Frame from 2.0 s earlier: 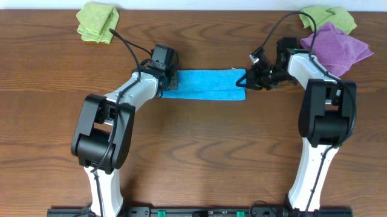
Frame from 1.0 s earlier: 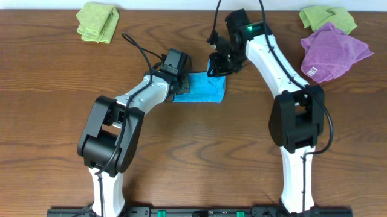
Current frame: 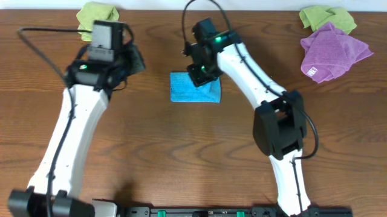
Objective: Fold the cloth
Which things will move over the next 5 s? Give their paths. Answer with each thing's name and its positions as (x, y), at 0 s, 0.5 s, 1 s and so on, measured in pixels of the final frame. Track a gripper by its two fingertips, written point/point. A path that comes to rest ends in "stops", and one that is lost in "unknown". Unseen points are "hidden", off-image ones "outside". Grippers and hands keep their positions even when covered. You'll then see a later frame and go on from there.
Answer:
blue cloth: (195, 87) (193, 87) (188, 88) (184, 88) (184, 88) (185, 88) (185, 88) (186, 87) (187, 87) (190, 85) (193, 84)
left gripper: (140, 63)/(128, 63) (131, 68)/(117, 66) (130, 67)/(116, 66) (129, 68)/(115, 66) (135, 75)/(126, 68) (140, 81)/(134, 70) (141, 81)/(134, 70) (142, 81)/(135, 70) (146, 82)/(140, 71) (158, 88)/(164, 75) (171, 93)/(187, 79)
right gripper: (197, 85)/(195, 83) (193, 87)/(190, 84) (184, 91)/(181, 89) (181, 93)/(178, 90) (182, 94)/(178, 91) (183, 95)/(179, 91) (183, 93)/(177, 86) (184, 91)/(175, 80) (189, 88)/(179, 74) (215, 77)/(208, 63) (242, 66)/(236, 53)

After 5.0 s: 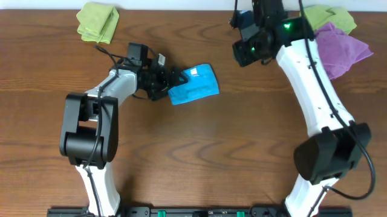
blue cloth: (193, 84) (195, 84) (195, 84) (195, 84) (194, 85) (192, 79) (164, 51) (109, 4) (90, 5) (91, 10) (88, 8)
left gripper: (171, 93)/(187, 79) (172, 93)/(190, 80) (172, 93)/(190, 80) (172, 93)/(190, 80) (176, 93)/(195, 82) (178, 88)/(189, 81) (155, 59)/(159, 55) (106, 9)/(108, 6) (91, 11)/(93, 7) (93, 15)/(94, 11) (89, 13)/(90, 8)
right gripper: (242, 66)/(236, 53) (230, 76)/(224, 63) (221, 80)/(215, 69) (212, 84)/(207, 74) (209, 87)/(203, 76) (211, 85)/(206, 74) (217, 81)/(211, 69) (225, 74)/(219, 61) (226, 78)/(220, 64) (224, 82)/(217, 68) (216, 86)/(209, 71)

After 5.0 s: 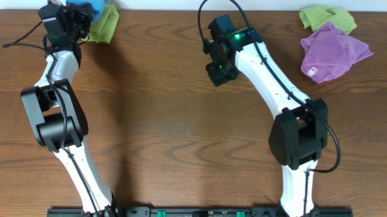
blue cloth: (88, 8) (94, 19) (93, 22) (92, 26) stops
left gripper: (89, 13)/(90, 8) (96, 22)/(97, 13) (95, 35)/(95, 19) (95, 47)/(93, 25) (95, 60)/(96, 37) (90, 71)/(96, 46) (77, 45)/(59, 28) (73, 65)/(53, 63) (101, 136)/(64, 134) (102, 142)/(63, 140) (111, 136)/(75, 135)
right gripper: (216, 86)/(209, 71) (215, 86)/(207, 72) (211, 89)/(203, 74) (206, 91)/(198, 77) (204, 92)/(196, 78) (204, 93)/(195, 78) (202, 86)/(191, 69) (228, 79)/(216, 58) (262, 116)/(253, 92) (262, 136)/(252, 112) (262, 136)/(252, 112)

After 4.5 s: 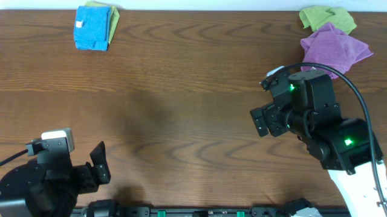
left gripper: (102, 142)/(63, 140) (111, 136)/(75, 135) (121, 130)/(87, 130) (129, 128)/(97, 128) stops
right gripper: (262, 136)/(252, 112) (262, 136)/(252, 112) (262, 136)/(252, 112) (262, 136)/(252, 112) (262, 136)/(252, 112) (263, 133)/(254, 110) (276, 96)/(296, 84) (270, 128)/(304, 122) (262, 139)/(298, 130) (260, 140)/(294, 131) (260, 140)/(294, 131)

